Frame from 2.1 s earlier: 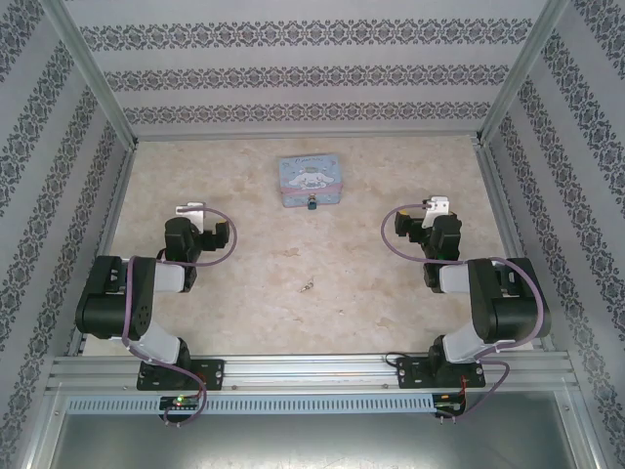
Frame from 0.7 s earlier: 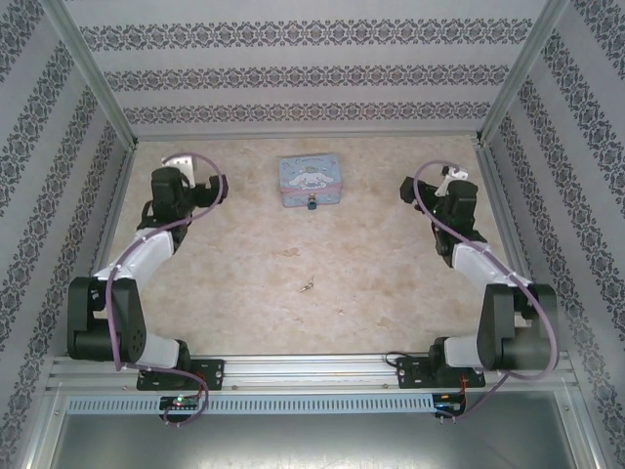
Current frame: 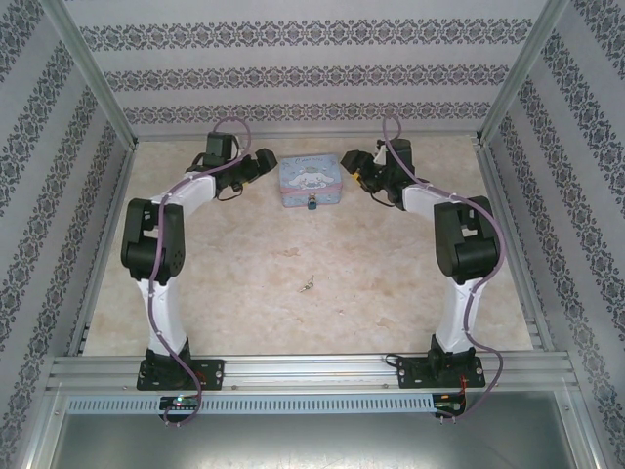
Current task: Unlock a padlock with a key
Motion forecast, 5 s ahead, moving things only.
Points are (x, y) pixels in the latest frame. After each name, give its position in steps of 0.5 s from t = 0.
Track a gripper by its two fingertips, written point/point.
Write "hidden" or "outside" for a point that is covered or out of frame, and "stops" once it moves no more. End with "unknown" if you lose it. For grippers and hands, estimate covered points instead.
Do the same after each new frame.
light blue cartoon tin box: (311, 180) (308, 180) (305, 187) (304, 199) (305, 211) (306, 223) stops
small teal padlock: (311, 203) (309, 204) (305, 211) (305, 224) (306, 237) (307, 250) (308, 252) hidden hidden hidden hidden
robot's left gripper: (254, 174)/(276, 159) (276, 173)/(296, 158) (280, 179)/(301, 164) (276, 205)/(298, 191) (276, 222)/(298, 208) (277, 226)/(301, 213) (256, 207)/(282, 195) (247, 216)/(269, 199) (244, 220)/(263, 200) (237, 220)/(256, 199) (237, 221)/(256, 201)
robot's right gripper: (342, 159)/(352, 171) (331, 162)/(340, 173) (328, 172)/(338, 182) (324, 196)/(335, 205) (324, 214)/(336, 223) (328, 212)/(342, 223) (335, 225)/(353, 233) (322, 271)/(336, 277) (305, 274)/(320, 279) (299, 278)/(314, 282) (303, 282)/(316, 285)

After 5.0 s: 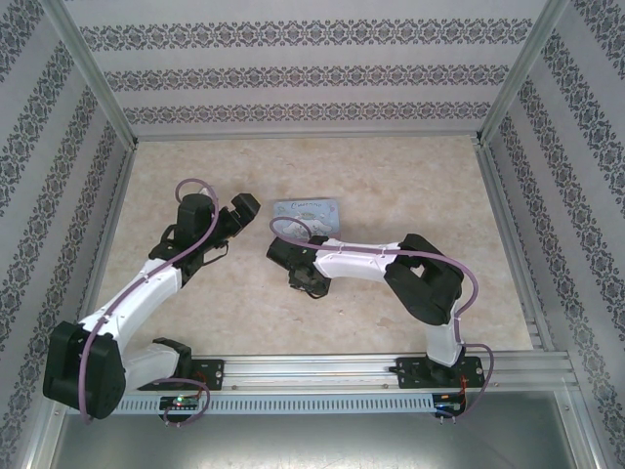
robot's left gripper: (237, 221)/(257, 201) (241, 226)/(261, 206) (246, 224)/(266, 204) (276, 228)/(292, 205) (300, 210)/(300, 186) (311, 207)/(309, 191) (318, 204)/(317, 192) (321, 201)/(321, 194) (320, 199)/(320, 195) (320, 199)/(320, 199) (318, 192)/(318, 192)
robot's right gripper: (304, 282)/(316, 285) (312, 282)/(312, 282) (326, 275)/(326, 276) (345, 242)/(345, 242) (339, 207)/(339, 208) (328, 201)/(329, 201) (329, 199)/(329, 199) (328, 198)/(329, 198) (329, 199)/(329, 200) (331, 196)/(337, 205) (359, 187)/(380, 208)

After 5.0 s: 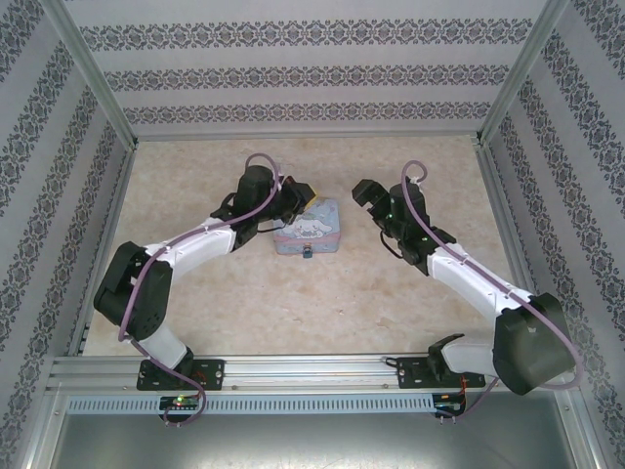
small silver keys on a ring: (316, 203) (319, 202) (323, 201) (324, 199) (324, 198) (323, 198) (322, 199) (325, 203) (330, 209) (324, 216) (319, 218)
robot's left gripper: (318, 192)/(318, 192) (322, 188)/(322, 188) (322, 192)/(322, 192) (323, 195)/(323, 195) (322, 188)/(322, 188) (323, 188)/(323, 188) (322, 186)/(322, 186) (313, 193)/(322, 186) (286, 214)/(303, 207) (298, 257)/(317, 255) (297, 259)/(316, 258)
robot's right gripper: (360, 187)/(381, 208) (341, 190)/(359, 202) (336, 197)/(341, 200) (331, 192)/(334, 195) (325, 195)/(328, 197) (321, 194)/(323, 196) (323, 194)/(323, 194) (325, 198)/(325, 198) (333, 202)/(333, 202) (328, 209)/(328, 209) (322, 210)/(322, 210)

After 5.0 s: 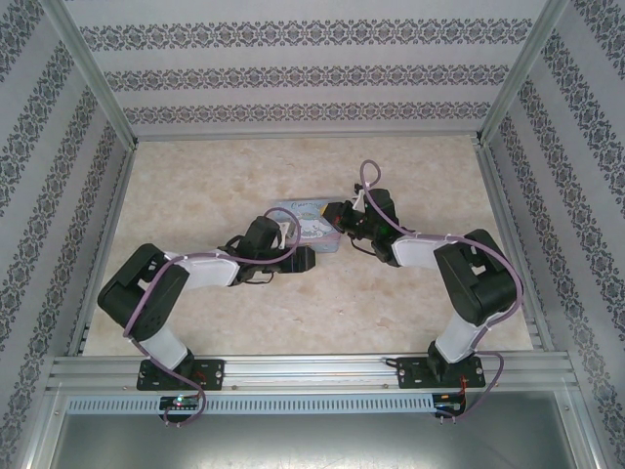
robot's left gripper: (297, 258)/(316, 258) (299, 256)/(317, 256) (305, 250)/(322, 252) (299, 244)/(318, 247) (302, 242)/(320, 245) (311, 243)/(326, 242) (311, 245)/(321, 241) stops

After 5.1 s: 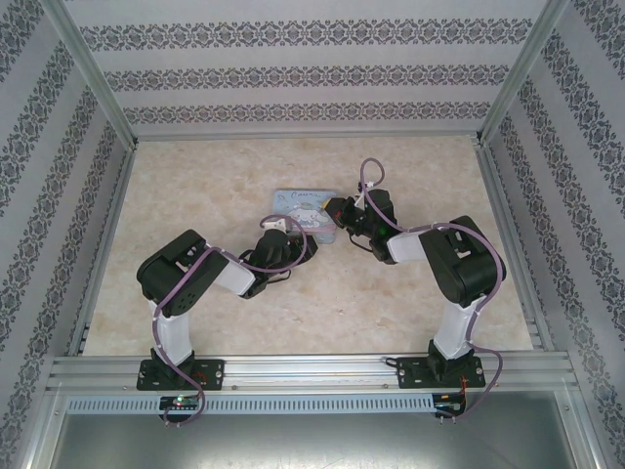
light blue cartoon tin box: (304, 215) (304, 215) (304, 215) (305, 215) (305, 215) (305, 215) (309, 217) (316, 218) (320, 218) stops
small silver keys on a ring: (320, 209) (321, 208) (321, 208) (321, 208) (321, 208) (322, 209) (325, 210) (335, 229) (342, 256) (338, 261) (337, 259)
robot's left gripper: (311, 243)/(317, 240) (311, 244)/(317, 241) (314, 245)/(317, 244) (311, 244)/(317, 241) (309, 243)/(314, 239) (312, 243)/(315, 241) (315, 243)/(317, 242) (321, 246)/(322, 245) stops
robot's right gripper: (324, 204)/(325, 204) (325, 204)/(325, 204) (325, 203)/(325, 204) (325, 203)/(325, 204) (326, 204)/(326, 204) (326, 204)/(326, 204) (329, 204)/(329, 204) (339, 223)/(339, 223) (343, 256)/(343, 256) stops

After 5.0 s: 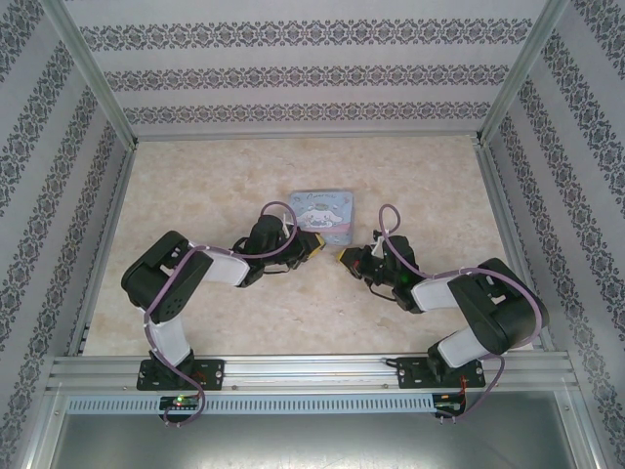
light blue cartoon tin box: (321, 217) (323, 217) (323, 217) (323, 217) (323, 215) (322, 213) (322, 211) (322, 208) (316, 202) stops
small teal padlock: (322, 240) (323, 234) (323, 231) (323, 230) (323, 230) (323, 229) (323, 227) (323, 224) (320, 218) stops
small silver keys on a ring: (337, 259) (335, 252) (334, 246) (333, 243) (331, 242) (329, 242) (330, 239) (331, 235) (328, 229) (327, 225) (326, 224)
robot's left gripper: (323, 242)/(324, 241) (326, 233)/(326, 232) (325, 233)/(326, 232) (326, 234)/(326, 233) (325, 234)/(326, 233) (326, 233)/(326, 232) (326, 233)/(327, 232) (328, 226)/(328, 225) (324, 221)/(325, 220) stops
robot's right gripper: (338, 255)/(339, 256) (336, 247)/(336, 247) (336, 242)/(336, 242) (335, 239)/(335, 239) (333, 239)/(334, 240) (333, 240)/(333, 240) (333, 239)/(333, 239) (335, 232)/(335, 233) (331, 225)/(331, 225) (330, 220)/(330, 221) (330, 219)/(330, 219)

